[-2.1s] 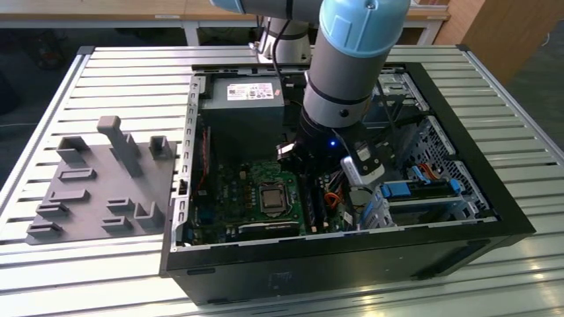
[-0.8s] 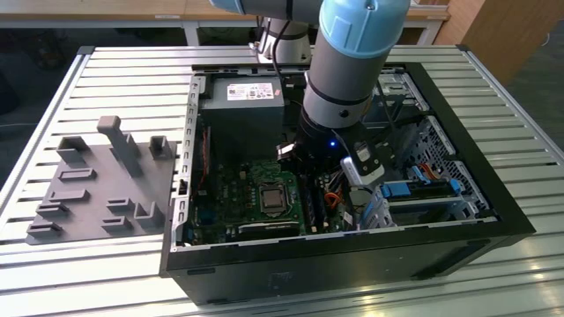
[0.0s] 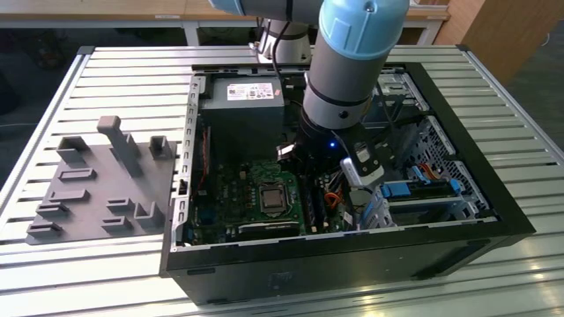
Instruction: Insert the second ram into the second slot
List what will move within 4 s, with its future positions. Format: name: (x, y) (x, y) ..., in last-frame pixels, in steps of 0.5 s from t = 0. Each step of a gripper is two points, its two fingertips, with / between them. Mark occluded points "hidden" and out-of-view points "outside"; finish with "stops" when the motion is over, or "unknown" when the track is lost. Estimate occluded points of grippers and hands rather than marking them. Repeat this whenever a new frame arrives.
black robot gripper: (308, 197)/(312, 197) (308, 198)/(312, 198) (308, 199)/(311, 199) (308, 196)/(312, 196) (309, 193)/(312, 193) (309, 189)/(313, 189) stops

